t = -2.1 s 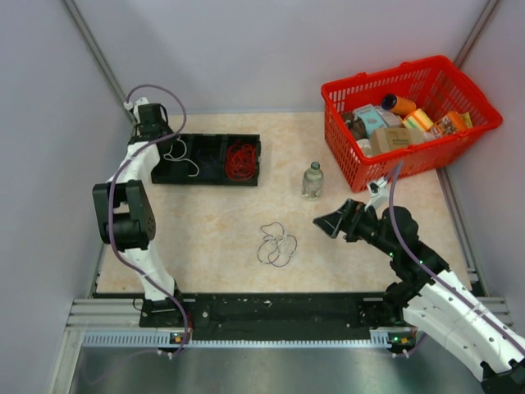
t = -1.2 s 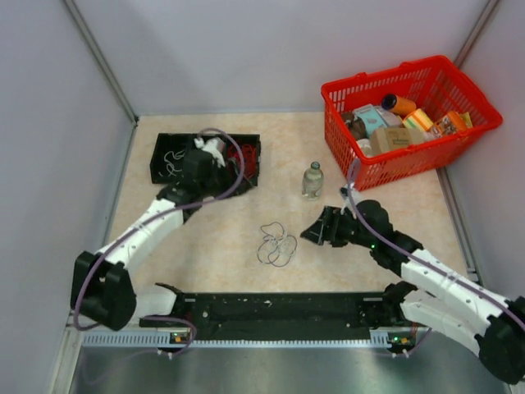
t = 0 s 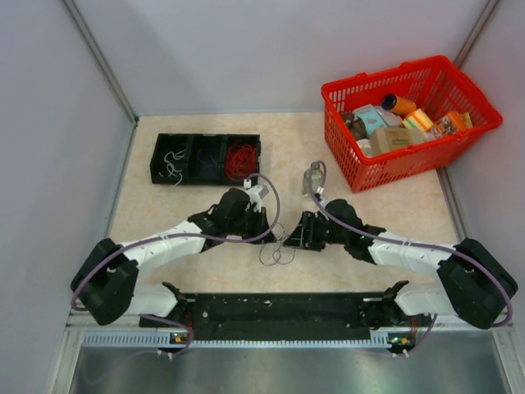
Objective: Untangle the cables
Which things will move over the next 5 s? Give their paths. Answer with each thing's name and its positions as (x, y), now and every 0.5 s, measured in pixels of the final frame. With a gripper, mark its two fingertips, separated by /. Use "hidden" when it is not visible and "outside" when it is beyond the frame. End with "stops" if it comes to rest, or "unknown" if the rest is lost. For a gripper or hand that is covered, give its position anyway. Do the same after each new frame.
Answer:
dark blue cable: (276, 245) (283, 224) (283, 244) (323, 237) (327, 240) (323, 244) (319, 246) stops
white cable: (277, 241) (281, 227) (285, 239) (169, 181) (191, 158) (197, 157) hidden hidden hidden (243, 278) (244, 281)
thin white cable: (281, 243) (284, 226) (288, 237) (327, 237) (333, 238) (329, 238) (326, 237) stops
robot's left gripper: (276, 240)/(276, 240) (286, 220)/(286, 220) (288, 226)/(288, 226) (179, 164)/(179, 164) (179, 143)/(179, 143) (190, 130)/(190, 130) (225, 182)/(225, 182) (241, 208)/(241, 208) (243, 261)/(252, 262) (240, 266)/(265, 276) (243, 268)/(262, 277)
robot's right gripper: (283, 244)/(291, 245) (288, 235)/(295, 232) (291, 228)/(293, 227) (334, 232)/(334, 232) (345, 233)/(345, 233) (337, 233)/(337, 233) (333, 234)/(333, 234) stops

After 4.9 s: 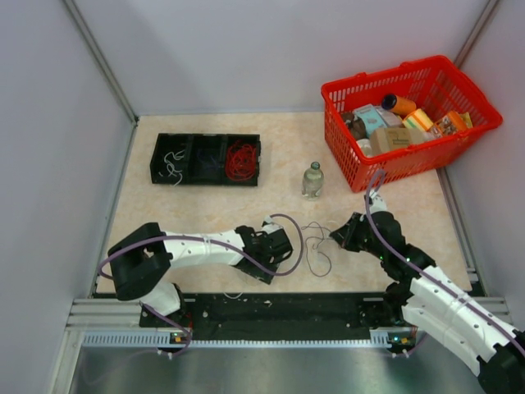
dark blue cable: (317, 246) (317, 246) (317, 246) (317, 246) (317, 246) (317, 246) (317, 246) (317, 248) (314, 249) (303, 253) (297, 257)
white cable: (244, 281) hidden hidden hidden hidden hidden (172, 162) stops
thin white cable: (325, 236) (325, 236) (325, 236) (325, 236) (325, 236) (325, 236) (325, 236) (324, 236) (321, 238) (309, 240) (304, 243)
robot's left gripper: (241, 267)/(263, 278) (254, 270)/(254, 270) (232, 246)/(259, 252) (219, 255)/(244, 257) (237, 265)/(238, 265) (215, 208)/(215, 208) (162, 148)/(162, 148) (165, 151)/(167, 150) (171, 157)/(189, 144) (273, 225)/(290, 236) (290, 242)/(292, 243)
robot's right gripper: (331, 234)/(331, 234) (331, 233)/(332, 233) (332, 233)/(332, 233) (332, 233)/(332, 233) (332, 234)/(332, 234) (332, 233)/(332, 233) (332, 233)/(332, 233) (330, 233)/(330, 233) (328, 236)/(328, 236) (311, 236)/(311, 236) (307, 239)/(307, 239)

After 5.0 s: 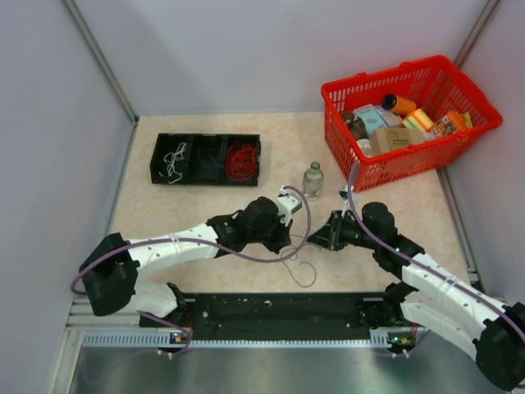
dark blue cable: (297, 258) (291, 250) (284, 245) (267, 238) (263, 236) (223, 202) (177, 182) (245, 220) (261, 237) (267, 244) (269, 246)
thin white cable: (304, 243) (302, 243) (295, 245) (281, 246) (269, 249) (310, 235) (337, 226) (327, 228) (332, 227) stops
robot's left gripper: (289, 242)/(289, 242) (276, 230)/(276, 230) (267, 223)/(267, 223) (264, 218)/(264, 218) (260, 217)/(260, 217) (199, 183)/(199, 183) (124, 175)/(124, 175) (224, 202)/(224, 202) (249, 228)/(249, 228) (260, 243)/(268, 246) (249, 245)/(271, 247)
robot's right gripper: (307, 239)/(307, 239) (310, 233)/(310, 233) (299, 238)/(307, 236) (285, 240)/(293, 236) (270, 236)/(271, 236) (307, 225)/(307, 225) (356, 218)/(356, 218) (338, 217)/(338, 217) (341, 220)/(341, 220) stops

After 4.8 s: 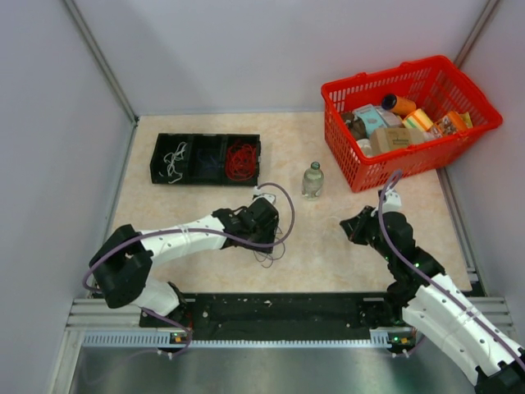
dark blue cable: (269, 246) (269, 246) (269, 246) (270, 247) (242, 217) (207, 174) (201, 157) (206, 153) stops
thin white cable: (333, 227) (333, 227) (333, 227) (333, 228) (333, 228) (333, 228) (332, 229) (325, 232) (307, 238) (293, 239) (300, 236)
robot's left gripper: (256, 245)/(271, 248) (244, 247)/(271, 237) (247, 258)/(271, 244) (257, 252)/(269, 245) (245, 220)/(245, 220) (196, 155)/(196, 155) (202, 151)/(204, 150) (188, 157)/(208, 148) (241, 206)/(257, 207) (211, 192)/(232, 187) (187, 141)/(211, 133)
robot's right gripper: (342, 222)/(342, 222) (342, 222)/(342, 222) (342, 222)/(342, 222) (341, 224)/(341, 224) (341, 224)/(341, 224) (341, 225)/(341, 225) (339, 226)/(339, 226) (338, 227)/(338, 227) (304, 238)/(304, 238) (299, 231)/(299, 231) (306, 229)/(306, 229)

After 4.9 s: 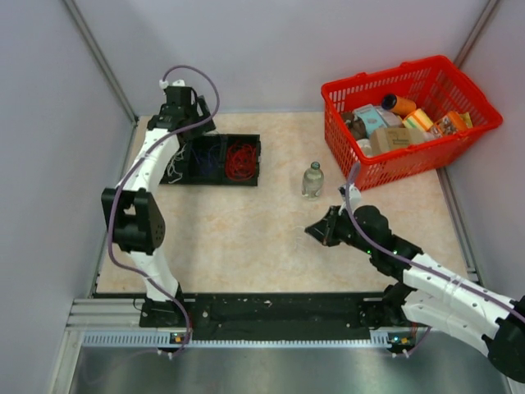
dark blue cable: (207, 153) (207, 155) (207, 156) (207, 160) (208, 166) (209, 160) stops
thin white cable: (300, 236) (300, 236) (300, 236) (300, 236) (300, 236) (300, 236) (300, 236) (297, 239) (287, 249) hidden hidden
robot's left gripper: (187, 136)/(211, 127) (190, 162)/(212, 156) (194, 163)/(212, 158) (202, 166)/(202, 166) (207, 170)/(207, 170) (206, 153)/(206, 153) (205, 160)/(205, 160) (190, 158)/(209, 150) (247, 205)/(263, 207) (271, 251)/(288, 265) (275, 261)/(299, 278)
robot's right gripper: (306, 229)/(306, 229) (306, 230)/(306, 230) (306, 230)/(306, 230) (307, 229)/(307, 229) (307, 229)/(307, 229) (307, 229)/(307, 229) (307, 229)/(307, 229) (304, 232)/(304, 232) (291, 243)/(291, 243) (317, 235)/(329, 237) (338, 229)/(352, 234)

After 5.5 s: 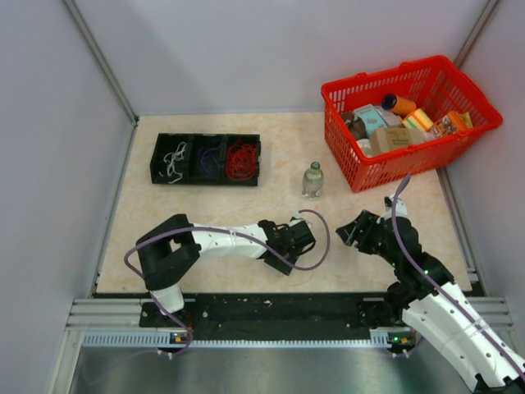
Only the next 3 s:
thin white cable: hidden hidden (185, 154) (182, 154) (182, 152) (177, 157) (171, 165)
robot's left gripper: (278, 266)/(286, 271) (267, 249)/(267, 249) (179, 161)/(179, 161) (161, 137)/(161, 137) (172, 145)/(172, 145) (167, 155)/(168, 154) (164, 158)/(183, 149)

